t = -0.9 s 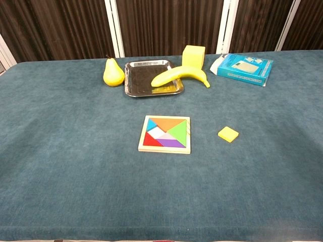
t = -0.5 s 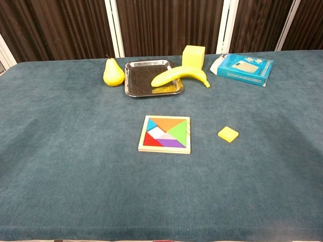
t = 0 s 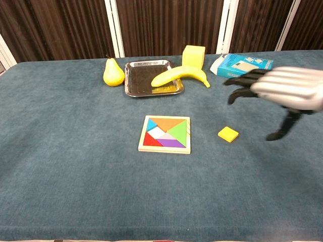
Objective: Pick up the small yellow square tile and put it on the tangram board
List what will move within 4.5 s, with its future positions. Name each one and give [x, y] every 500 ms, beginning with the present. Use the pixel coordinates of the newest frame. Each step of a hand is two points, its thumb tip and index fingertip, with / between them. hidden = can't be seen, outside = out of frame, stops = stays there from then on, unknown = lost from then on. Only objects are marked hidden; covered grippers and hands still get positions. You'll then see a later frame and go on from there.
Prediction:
small yellow square tile: [228, 134] [228, 134] [227, 133] [210, 126] [173, 123] [156, 129] [156, 130] stops
right robot hand: [267, 139]/[230, 103] [239, 141]/[217, 124] [234, 139]/[218, 126] [216, 133]/[204, 122] [177, 130]/[167, 119] [160, 135]/[150, 124] [160, 135]/[149, 122] [163, 132]/[146, 116] [178, 133]/[161, 117] [176, 138]/[160, 124]

